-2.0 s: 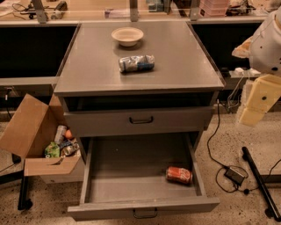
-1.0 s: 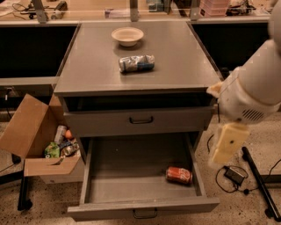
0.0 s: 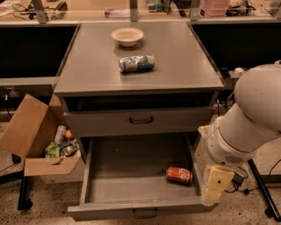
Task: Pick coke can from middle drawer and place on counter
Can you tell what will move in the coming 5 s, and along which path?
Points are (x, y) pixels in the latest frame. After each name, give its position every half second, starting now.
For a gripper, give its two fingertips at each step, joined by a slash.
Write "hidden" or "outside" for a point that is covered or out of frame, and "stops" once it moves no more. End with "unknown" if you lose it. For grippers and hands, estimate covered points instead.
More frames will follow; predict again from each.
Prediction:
white gripper with yellow fingers: (208, 204)/(199, 129) (198, 208)/(194, 142) (189, 210)/(186, 155) (185, 208)/(181, 158) (184, 207)/(177, 160) (185, 203)/(178, 158) (186, 198)/(177, 156) (187, 194)/(179, 154) (187, 189)/(179, 151) (186, 191)/(179, 154) (185, 192)/(179, 158)

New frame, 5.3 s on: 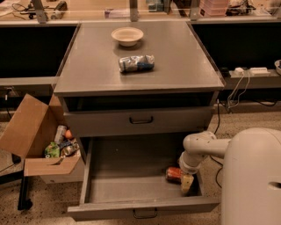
red coke can: (179, 175) (178, 176) (178, 177) (175, 165) (173, 159) (173, 155) (169, 150) (164, 134) (168, 116) (177, 97) (182, 77)
white gripper with yellow fingers: (184, 193)/(179, 160) (183, 188)/(179, 167) (183, 186)/(180, 170) (179, 175)/(175, 157) (178, 169)/(173, 151) (177, 165)/(172, 146) (173, 160)/(166, 140) (170, 144)/(161, 122) (174, 127)/(166, 103) (182, 109)/(175, 84) (187, 91)/(181, 66)

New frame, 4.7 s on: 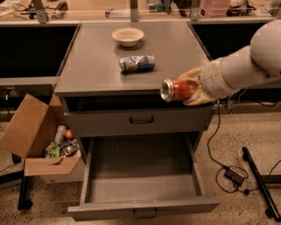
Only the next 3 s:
red coke can: (180, 90) (183, 70) (182, 56) (179, 56) (173, 59) (174, 63) (173, 63)
white gripper with yellow fingers: (184, 103)/(179, 78) (188, 85)/(183, 60) (187, 71)/(183, 47) (183, 69)/(179, 47) (178, 71)/(175, 51) (177, 75)/(176, 54) (176, 77)/(176, 54)

